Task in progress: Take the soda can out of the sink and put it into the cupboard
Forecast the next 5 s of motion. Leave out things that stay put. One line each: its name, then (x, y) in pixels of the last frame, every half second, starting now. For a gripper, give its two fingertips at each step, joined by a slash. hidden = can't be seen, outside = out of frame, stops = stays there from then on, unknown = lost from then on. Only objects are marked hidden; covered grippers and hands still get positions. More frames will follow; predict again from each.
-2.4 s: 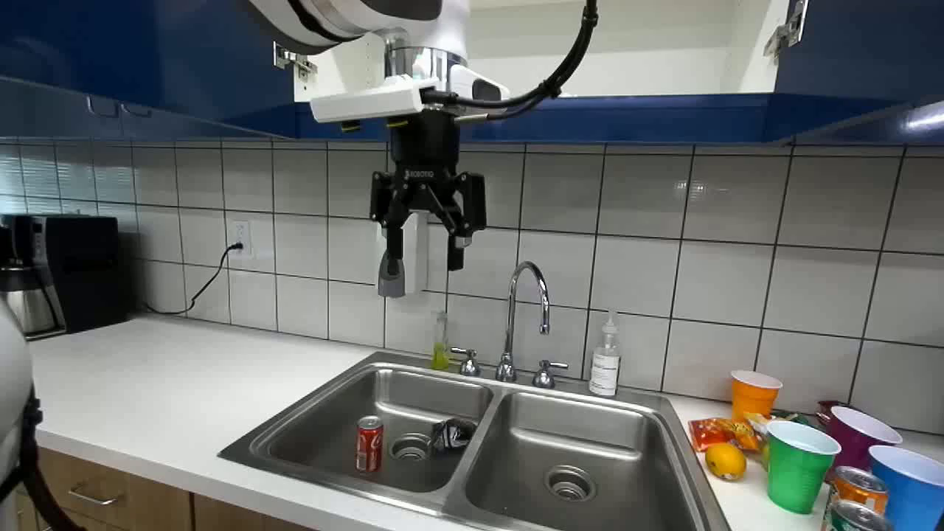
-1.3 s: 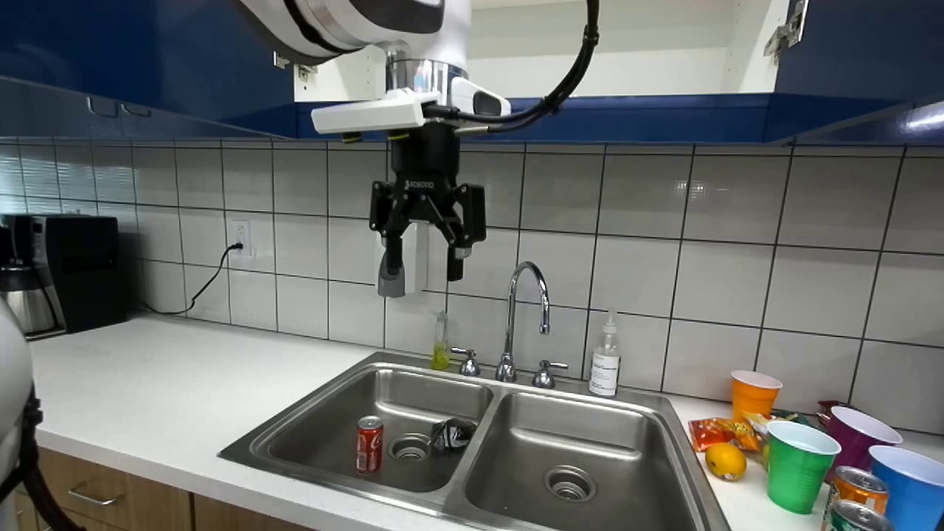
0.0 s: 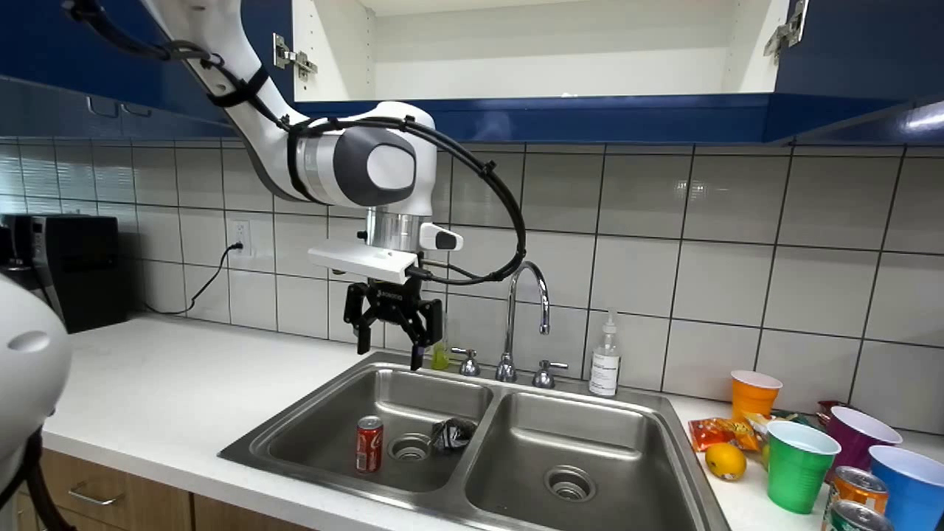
gripper: (417, 367)/(366, 354) (396, 370)/(346, 359) (396, 370)/(346, 359) (395, 371)/(346, 360) (388, 386)/(338, 377) (381, 400)/(334, 392) (370, 420)/(325, 412) (364, 441)/(321, 432) (367, 450)/(326, 441) (371, 450)/(333, 442) (373, 448)/(336, 441)

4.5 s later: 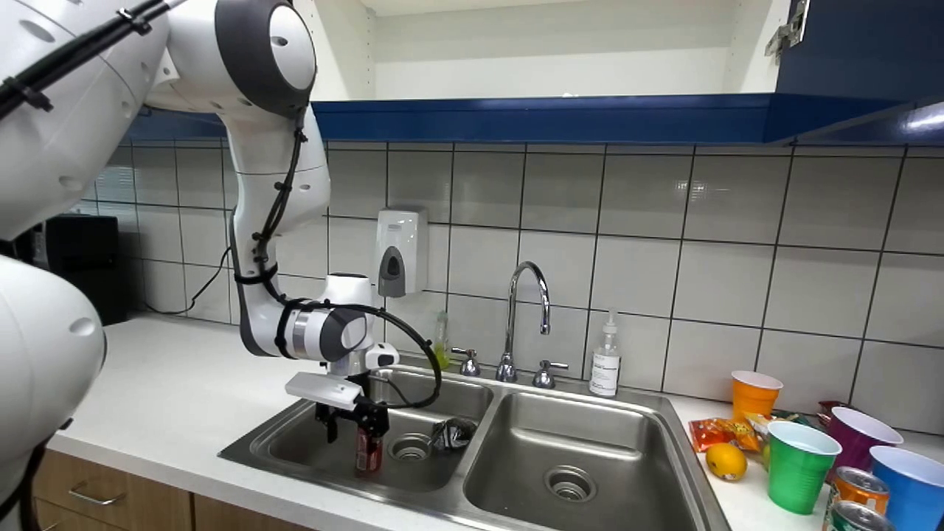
gripper: (372, 450)/(333, 442) (373, 448)/(336, 441) (375, 448)/(339, 442) (378, 449)/(342, 443) (380, 448)/(345, 444) (384, 449)/(349, 446) (387, 445)/(353, 442) stops

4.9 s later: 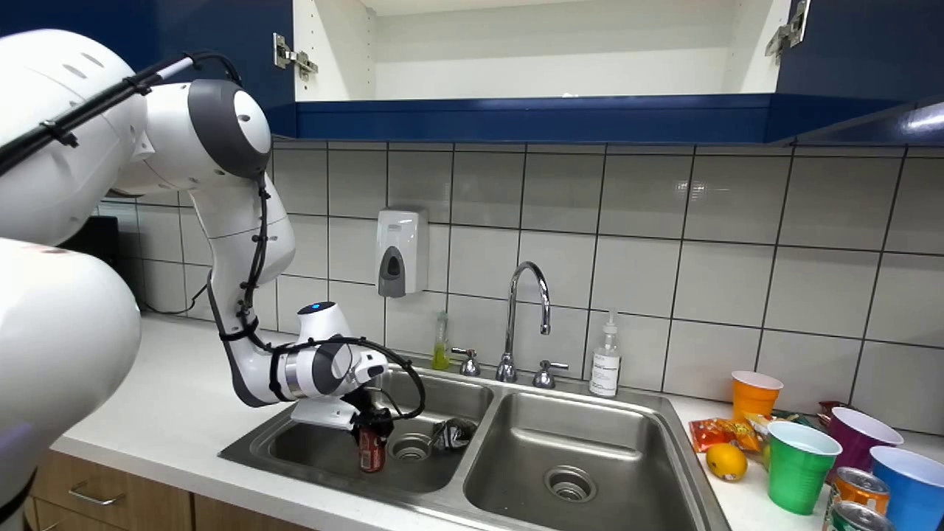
red soda can: (372, 445) (372, 442) (373, 431) (370, 418) (361, 406) (352, 392) (345, 377) (338, 361) (332, 345) (329, 326) (329, 303)
gripper: (383, 444)/(360, 443) (383, 442)/(361, 439) (385, 432)/(363, 430) (382, 420)/(358, 418) (376, 407)/(351, 404) (365, 395)/(338, 393) (360, 380)/(333, 377) (352, 365)/(324, 363) (347, 349)/(317, 346) (343, 329)/(312, 327) (338, 310)/(307, 308)

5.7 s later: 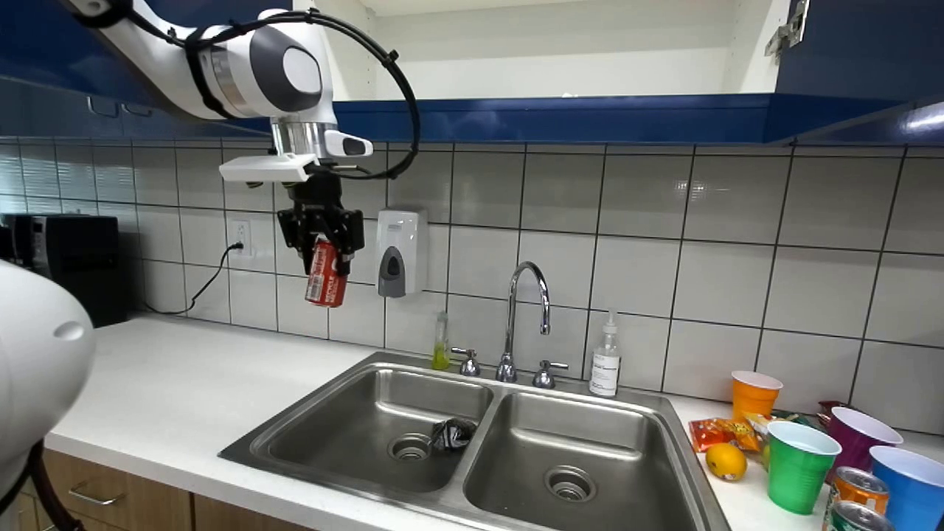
red soda can: (329, 273) (331, 247) (332, 231) (333, 215) (334, 198) (336, 190) (336, 190) (336, 194) (342, 191) (349, 181) (355, 167)
gripper: (345, 275)/(315, 273) (349, 251)/(318, 250) (349, 236)/(319, 235) (350, 219)/(320, 219) (350, 201)/(320, 202) (354, 194)/(323, 195) (354, 194)/(323, 195) (354, 198)/(323, 199) (356, 197)/(326, 198) (364, 186)/(334, 187) (373, 171)/(343, 173)

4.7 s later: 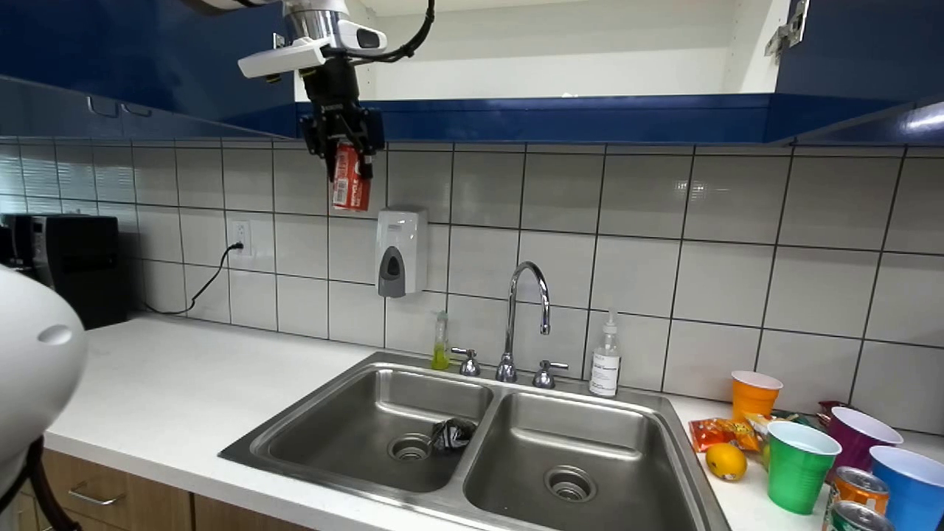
red soda can: (352, 176) (357, 159) (357, 143) (356, 125) (356, 108) (359, 106) (363, 102) (368, 93) (372, 82) (373, 68) (371, 56)
gripper: (369, 180)/(339, 182) (374, 163)/(344, 166) (375, 146)/(344, 149) (373, 126)/(342, 130) (373, 110)/(342, 114) (376, 108)/(345, 112) (381, 104)/(350, 108) (385, 93)/(356, 97) (390, 83)/(360, 88) (389, 68)/(359, 73) (385, 51)/(355, 57)

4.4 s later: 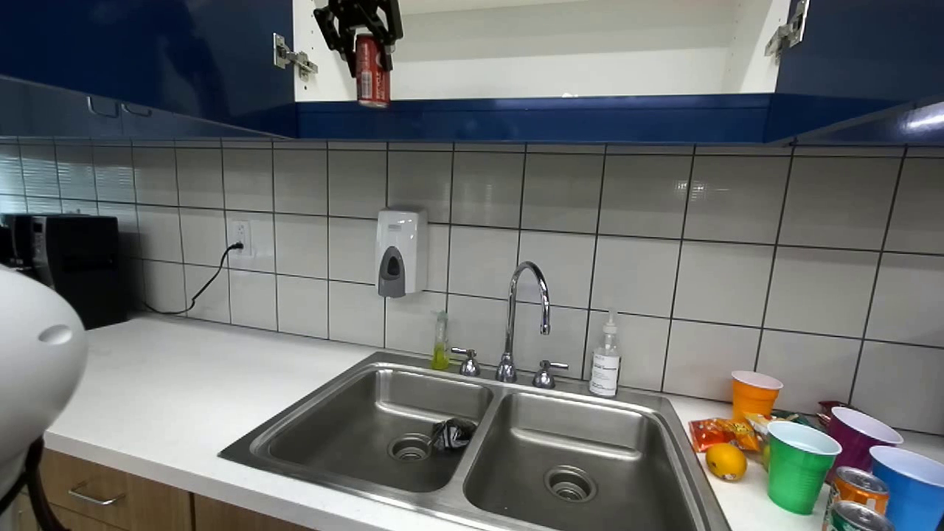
red soda can: (373, 71) (371, 58) (369, 46) (378, 44) (389, 44) (405, 49) (419, 52) (430, 58) (438, 65) (444, 72) (450, 75)
gripper: (390, 72)/(360, 77) (386, 54)/(355, 59) (386, 46)/(356, 52) (395, 48)/(365, 54) (404, 43)/(375, 50) (422, 51)/(394, 58) (436, 53)/(408, 60) (445, 60)/(418, 66) (453, 66)/(426, 73) (459, 75)/(433, 81) (465, 78)/(439, 83)

